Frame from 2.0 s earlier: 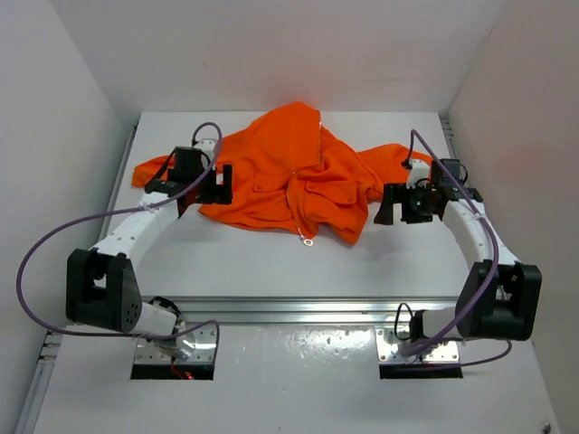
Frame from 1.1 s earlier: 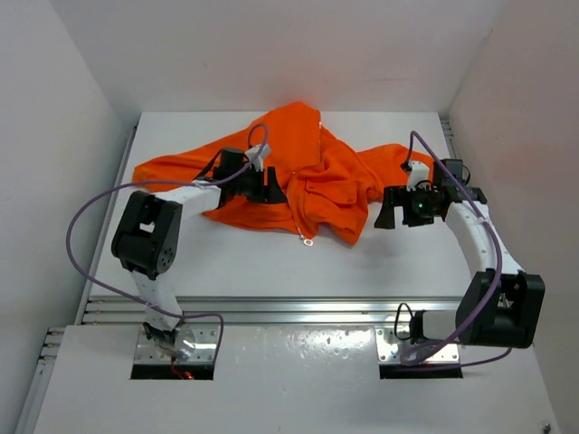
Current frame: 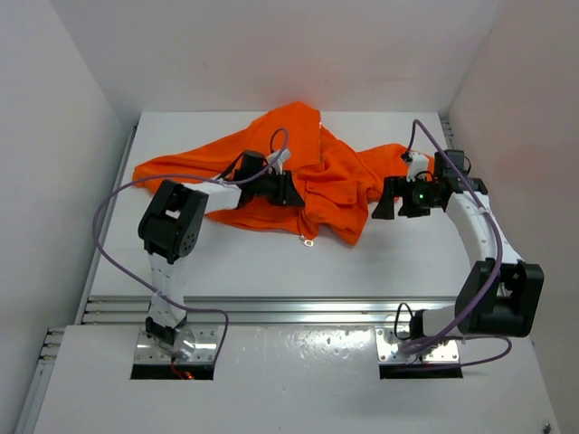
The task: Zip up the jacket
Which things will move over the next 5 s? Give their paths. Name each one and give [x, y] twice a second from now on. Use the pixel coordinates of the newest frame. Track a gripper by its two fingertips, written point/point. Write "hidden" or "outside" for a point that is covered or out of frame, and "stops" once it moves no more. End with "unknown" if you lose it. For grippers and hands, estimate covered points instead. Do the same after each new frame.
robot's left gripper: [300, 204]/[305, 204] [297, 213]/[303, 213] [295, 223]/[302, 223] [293, 231]/[299, 234] [293, 233]/[298, 236] [301, 232]/[301, 233] [305, 216]/[305, 216] [312, 211]/[312, 211] [316, 205]/[316, 205] [321, 202]/[321, 202] [328, 204]/[328, 205]
robot's right gripper: [373, 215]/[397, 213] [373, 213]/[396, 211] [373, 213]/[396, 211] [373, 213]/[396, 211] [372, 213]/[395, 211] [358, 210]/[380, 208] [334, 210]/[351, 208] [324, 224]/[339, 221] [329, 220]/[347, 213] [324, 221]/[336, 219] [321, 222]/[332, 223]

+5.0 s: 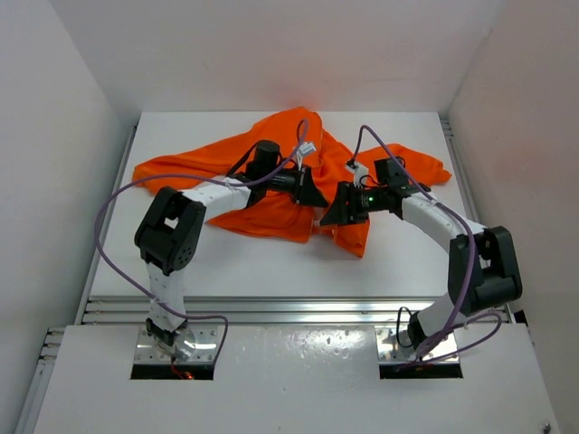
robot's left gripper: [328, 205]/[328, 205] [328, 205]/[328, 205] [330, 202]/[330, 202] [331, 202]/[331, 202] [332, 202]/[332, 202] [326, 197]/[330, 200] [296, 210]/[300, 214] [288, 231]/[294, 235] [286, 219]/[293, 224] [289, 225]/[289, 225] [269, 192]/[269, 192]
robot's right gripper: [321, 222]/[331, 223] [323, 221]/[329, 221] [327, 219]/[332, 220] [327, 219]/[332, 219] [329, 219]/[332, 219] [336, 221]/[336, 221] [343, 226]/[344, 226] [347, 227]/[348, 227] [347, 228]/[348, 228] [347, 226]/[347, 227] [345, 222]/[345, 222]

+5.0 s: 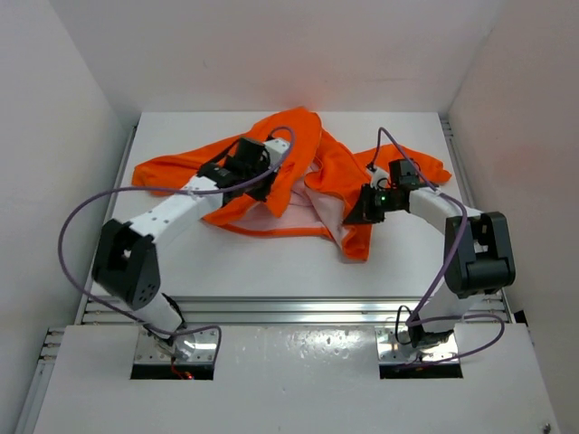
robot's left gripper: [269, 192]/[269, 192] [265, 204]/[265, 204] [269, 212]/[270, 212] [262, 213]/[282, 224] [263, 211]/[289, 224] [261, 218]/[284, 229] [264, 220]/[284, 229] [265, 222]/[289, 233] [268, 220]/[293, 231] [265, 221]/[290, 233] [274, 228]/[280, 231]
robot's right gripper: [345, 222]/[345, 222] [306, 206]/[307, 206] [291, 224]/[291, 224] [318, 214]/[318, 214] [319, 217]/[320, 217] [322, 219]/[322, 219] stops

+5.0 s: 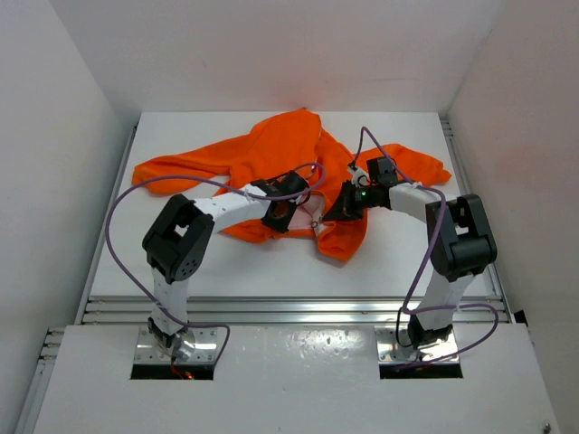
robot's left gripper: [274, 228]/[280, 231] [279, 208]/[280, 208] [290, 201]/[291, 202] [290, 203]/[290, 204] [295, 189]/[295, 190] [293, 183]/[293, 183] stops
robot's right gripper: [325, 219]/[325, 219] [323, 219]/[323, 220] [317, 216]/[317, 216] [322, 217]/[322, 218] [314, 206]/[314, 206] [313, 206]/[313, 206] [308, 198]/[308, 198] [305, 197]/[305, 197] [304, 192]/[304, 192] stops

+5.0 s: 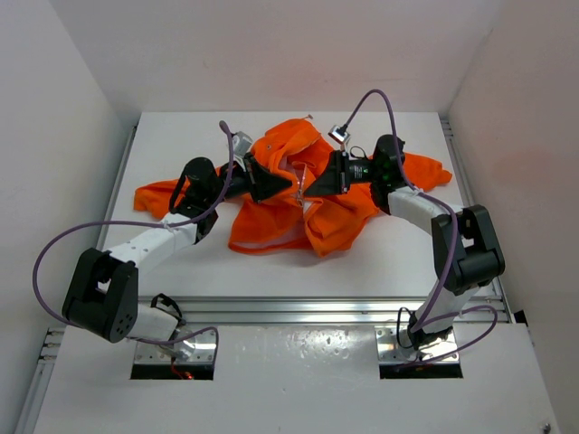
robot's left gripper: [291, 180]/[292, 181] [292, 180]/[292, 181] [290, 179]/[291, 179] [290, 179]/[291, 179] [291, 180]/[291, 181] [291, 185]/[292, 186] [289, 190]/[290, 191] [292, 192]/[293, 194] [294, 192]/[295, 195] [287, 191]/[293, 203] [267, 190]/[277, 208]

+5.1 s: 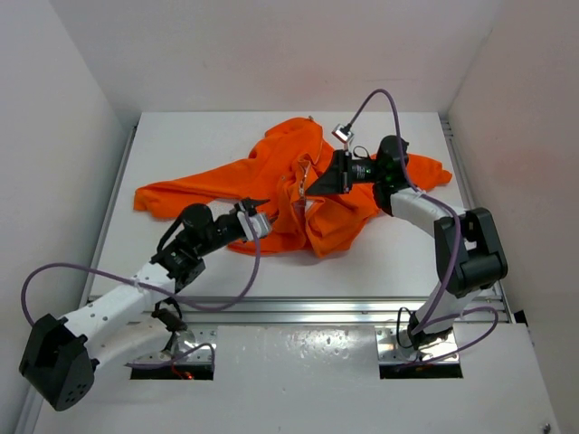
robot's left gripper: [270, 200]/[277, 215] [285, 213]/[289, 227] [293, 218]/[296, 225] [290, 208]/[293, 214] [293, 205]/[297, 213] [298, 205]/[302, 213] [302, 204]/[305, 211] [303, 207]/[304, 208] [299, 208]/[299, 208] [300, 197]/[300, 197] [303, 190]/[303, 190]

